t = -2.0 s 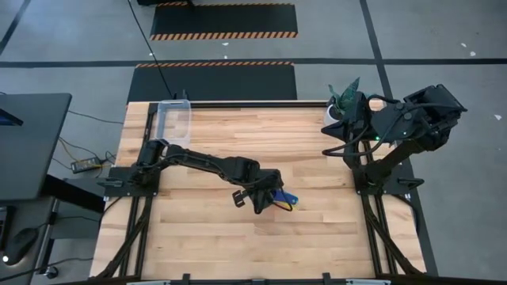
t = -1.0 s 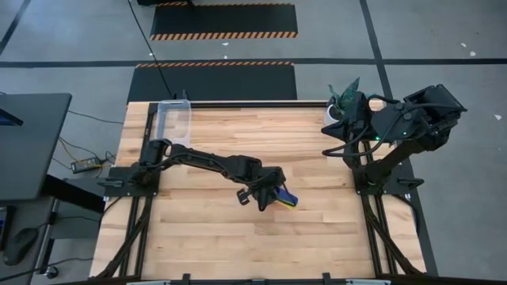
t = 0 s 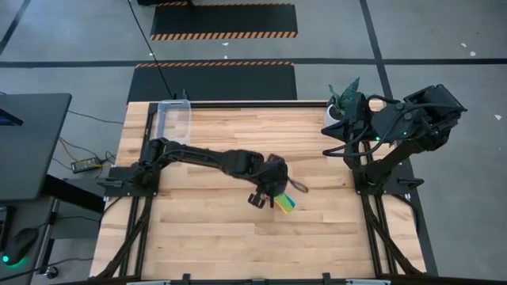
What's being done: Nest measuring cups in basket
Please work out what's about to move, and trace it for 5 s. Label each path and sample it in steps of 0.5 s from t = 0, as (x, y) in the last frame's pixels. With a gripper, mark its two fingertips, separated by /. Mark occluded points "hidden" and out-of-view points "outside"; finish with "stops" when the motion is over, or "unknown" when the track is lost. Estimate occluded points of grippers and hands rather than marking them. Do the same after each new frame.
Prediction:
robot's left gripper: (277, 181)/(275, 186) (266, 166)/(266, 169) (268, 172)/(268, 175) (276, 177)/(275, 180) (281, 183)/(279, 186) (284, 183)/(282, 185) (271, 195)/(270, 199) (268, 201)/(267, 204) (259, 222)/(260, 225) (269, 222)/(270, 225) (271, 214)/(272, 217)
robot's right gripper: (323, 133)/(323, 132) (323, 132)/(323, 132) (322, 132)/(322, 132) (322, 132)/(322, 131) (322, 131)/(322, 131) (323, 129)/(323, 129) (333, 145)/(333, 145) (351, 159)/(351, 159) (339, 188)/(339, 188) (321, 187)/(322, 187) (300, 184)/(301, 184)

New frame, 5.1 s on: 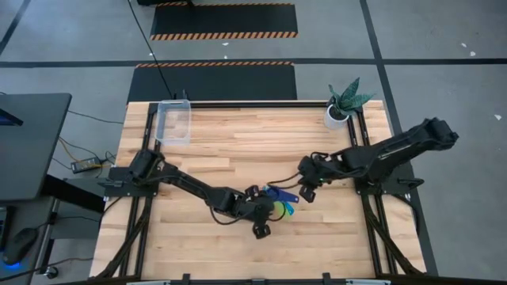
dark blue measuring cup: (281, 196) (280, 193) (279, 194) (278, 192) (278, 192) (272, 192) (264, 191) (262, 190) stops
stack of multicoloured measuring cups: (276, 201) (277, 199) (277, 194) (276, 192) (276, 192) (270, 192) (262, 191) (260, 190) stops
robot's left gripper: (272, 211)/(272, 214) (275, 207)/(276, 209) (278, 201)/(279, 204) (277, 203)/(278, 206) (267, 199)/(268, 202) (259, 193)/(260, 196) (254, 193)/(255, 197) (237, 188)/(239, 191) (227, 183)/(228, 186) (250, 203)/(251, 206) (255, 209)/(256, 211)
robot's right gripper: (298, 183)/(298, 183) (288, 192)/(288, 192) (285, 196)/(285, 196) (286, 193)/(286, 193) (288, 186)/(288, 186) (275, 190)/(275, 190) (263, 185)/(263, 185) (275, 167)/(275, 166) (308, 162)/(308, 162) (328, 159)/(328, 159) (328, 159)/(328, 159)

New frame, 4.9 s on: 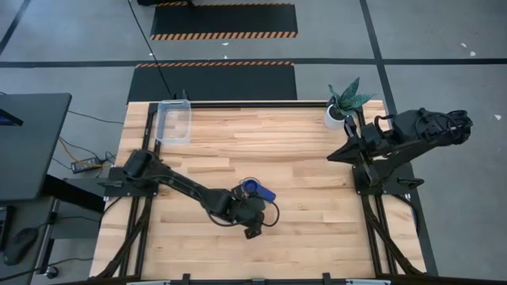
dark blue measuring cup: (259, 190) (259, 190) (257, 174) (253, 169) (252, 167) (252, 167) (252, 167) (252, 167) (253, 166) (255, 165) (256, 163)
stack of multicoloured measuring cups: (257, 190) (257, 190) (254, 175) (251, 170) (250, 168) (250, 168) (250, 168) (250, 168) (251, 167) (253, 165) (255, 163)
robot's left gripper: (257, 209)/(258, 212) (259, 200)/(259, 203) (254, 184)/(255, 186) (251, 181)/(252, 183) (265, 185)/(266, 187) (261, 161)/(263, 163) (246, 188)/(248, 189) (241, 190)/(243, 191) (239, 182)/(242, 184) (239, 176)/(241, 177) (240, 168)/(242, 169)
robot's right gripper: (329, 159)/(329, 159) (328, 157)/(328, 157) (328, 157)/(328, 157) (328, 157)/(328, 157) (341, 149)/(341, 149) (332, 140)/(332, 140) (303, 147)/(303, 147) (278, 147)/(278, 147) (268, 149)/(268, 149) (265, 158)/(265, 158) (264, 163)/(264, 163)

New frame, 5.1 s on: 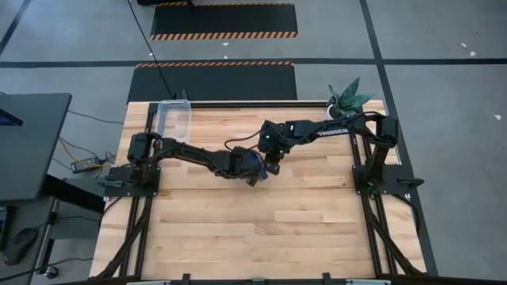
robot's left gripper: (241, 166)/(243, 167) (238, 163)/(240, 165) (244, 173)/(246, 175) (248, 173)/(250, 175) (253, 173)/(255, 175) (253, 174)/(255, 176) (253, 174)/(255, 176) (253, 174)/(255, 176) (264, 170)/(265, 171) (268, 157)/(268, 158) (263, 147)/(263, 147)
robot's right gripper: (264, 163)/(264, 163) (268, 156)/(268, 155) (296, 148)/(296, 148) (331, 151)/(331, 151) (332, 163)/(332, 163) (332, 171)/(332, 170) (327, 166)/(327, 166) stops

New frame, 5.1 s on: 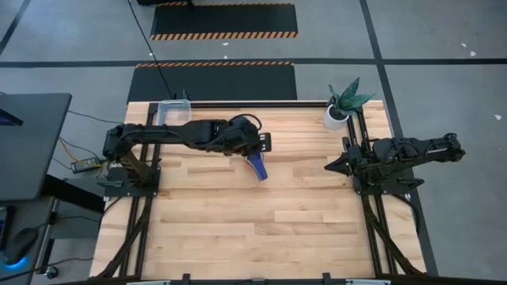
robot's left gripper: (262, 146)/(263, 146) (265, 138)/(266, 138) (266, 151)/(267, 151) (262, 164)/(262, 163) (254, 171)/(262, 166) (254, 175)/(270, 164) stops

